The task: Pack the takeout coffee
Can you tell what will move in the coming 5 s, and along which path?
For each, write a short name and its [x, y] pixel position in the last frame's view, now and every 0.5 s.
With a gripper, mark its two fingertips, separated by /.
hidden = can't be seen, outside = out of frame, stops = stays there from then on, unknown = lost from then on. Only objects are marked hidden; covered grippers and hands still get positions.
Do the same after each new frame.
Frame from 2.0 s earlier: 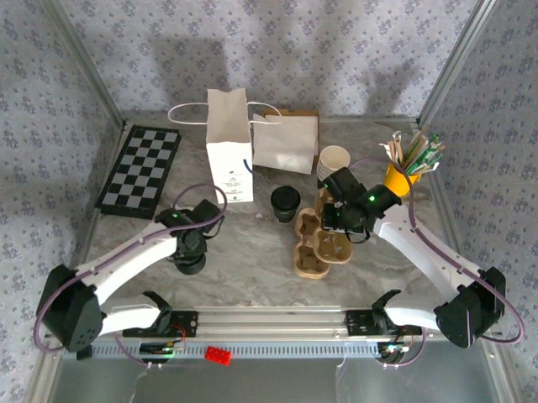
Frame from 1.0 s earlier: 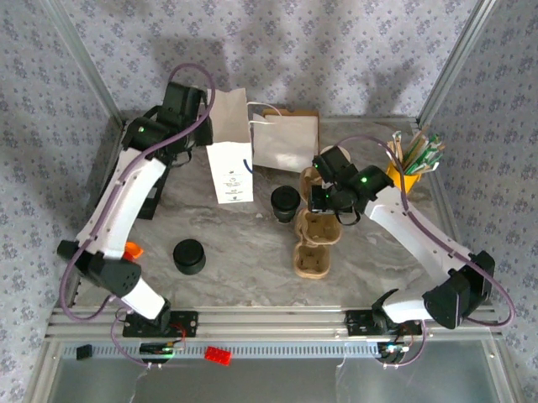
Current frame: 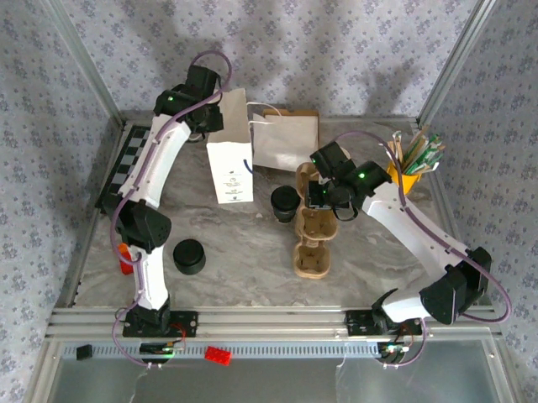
white paper bag: [230, 149] [230, 154] [234, 175] [239, 196] [244, 217] [242, 223] [241, 223] [245, 221] [250, 217] [247, 218] [245, 218]
brown pulp cup carrier: [316, 202] [317, 201] [321, 203] [325, 206] [330, 209] [336, 204] [326, 192] [297, 183] [266, 175] [249, 178] [244, 181]
stack of black lids: [189, 256] [189, 256] [189, 260] [189, 264] stops
robot's left gripper: [203, 124]/[211, 123] [207, 129]/[207, 129] [202, 163]/[202, 163] [209, 174]/[210, 174] [220, 195]/[220, 195] [211, 204]/[220, 201] [211, 197]/[219, 195] [220, 189]/[220, 189] [223, 185]/[223, 185] [219, 189]/[220, 189] [214, 192]/[214, 192]
robot's right gripper: [310, 201]/[319, 201] [311, 199]/[320, 199] [317, 206]/[326, 206] [319, 207]/[328, 207] [323, 207]/[332, 208] [330, 203]/[339, 203] [323, 190]/[332, 190] [290, 177]/[299, 177] [259, 172]/[268, 172] [244, 176]/[252, 176] [237, 180]/[245, 180]

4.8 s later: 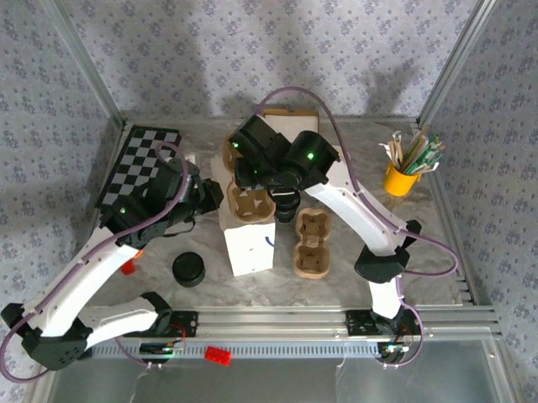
brown pulp cup carrier: [248, 180] [239, 183] [240, 188] [240, 183] [240, 179] [243, 188] [246, 198] [248, 204] [248, 207] [248, 210] [248, 212]
robot's right gripper: [243, 177]/[251, 176] [233, 181]/[241, 180] [235, 186]/[243, 185] [240, 178]/[248, 177] [236, 172]/[244, 171] [237, 185]/[245, 184] [240, 191]/[248, 190] [243, 200]/[252, 199] [243, 201]/[252, 199] [241, 207]/[250, 206] [245, 208]/[255, 207]

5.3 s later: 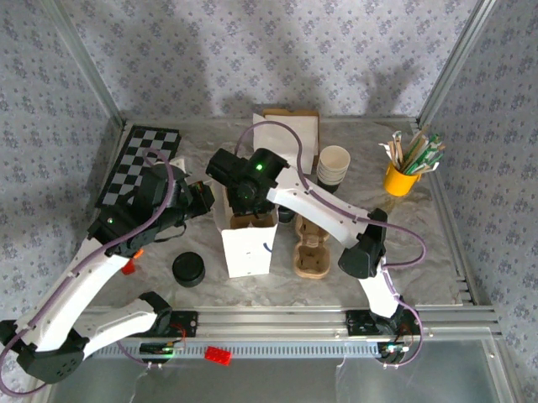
brown pulp cup carrier: [248, 213] [245, 213] [245, 213] [245, 214] [245, 217] [245, 220] [243, 221] [243, 228] stops
robot's right gripper: [244, 209]/[256, 207] [240, 208]/[257, 205] [238, 207]/[257, 203] [239, 208]/[256, 203] [240, 211]/[256, 207] [241, 215]/[257, 211] [238, 214]/[248, 211] [241, 220]/[249, 218] [236, 218]/[247, 215] [223, 188]/[240, 185] [245, 172]/[266, 167]

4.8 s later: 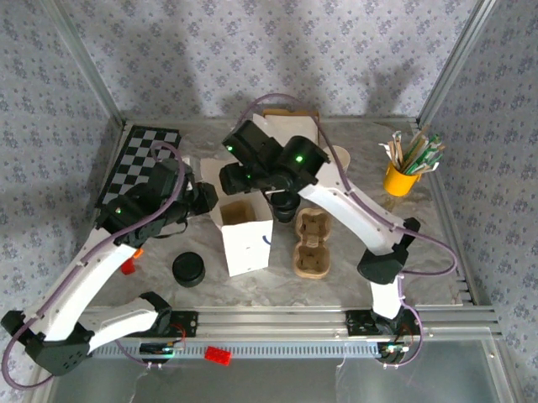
white paper bag: [240, 217] [234, 207] [227, 196] [224, 192] [220, 192] stops
brown pulp cup carrier: [242, 232] [236, 223] [231, 215] [229, 212] [225, 212] stops
robot's left gripper: [204, 195]/[211, 193] [201, 183]/[201, 183] [192, 172]/[198, 169] [190, 174]/[197, 170] [187, 170]/[188, 170] [185, 171]/[192, 168] [183, 172]/[192, 169] stops
robot's right gripper: [229, 181]/[249, 176] [273, 170]/[296, 165] [290, 199]/[316, 192] [284, 196]/[311, 199] [275, 197]/[302, 203] [274, 194]/[299, 201] [276, 195]/[296, 199] [277, 197]/[300, 197] [269, 196]/[297, 197] [273, 195]/[300, 198] [275, 197]/[297, 197]

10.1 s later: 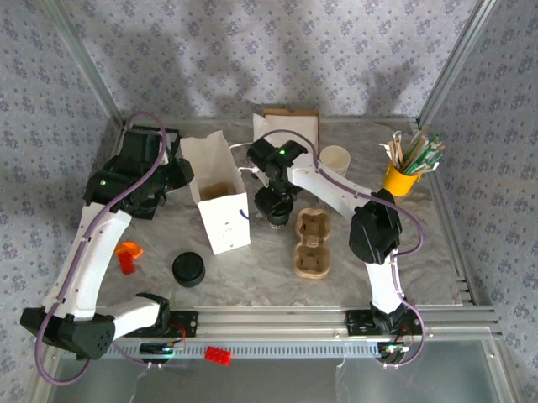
white paper bag: [218, 193] [218, 193] [218, 193] [218, 193] [218, 193] [218, 192] [219, 192] [222, 191] [226, 189] [230, 189] [235, 190]
black lidded coffee cup: [279, 209] [279, 209] [281, 208] [284, 206] [288, 198] [292, 191] [285, 182] [273, 177] [263, 175] [256, 171] [254, 167]
robot's left gripper: [177, 174]/[186, 171] [178, 174]/[186, 170] [176, 173]/[187, 169] [169, 176]/[183, 170] [179, 188]/[193, 182] [190, 186]/[198, 183] [194, 184]/[196, 184] [201, 181]/[201, 181] [205, 181]/[205, 181] [208, 182]/[208, 182] [212, 181]/[212, 181]
robot's right gripper: [269, 210]/[288, 195] [270, 209]/[288, 195] [270, 207]/[288, 196] [277, 202]/[298, 196] [292, 201]/[315, 195] [290, 191]/[316, 185] [279, 179]/[305, 174] [275, 170]/[300, 165] [262, 173]/[286, 169] [259, 163]/[282, 161] [255, 161]/[278, 160]

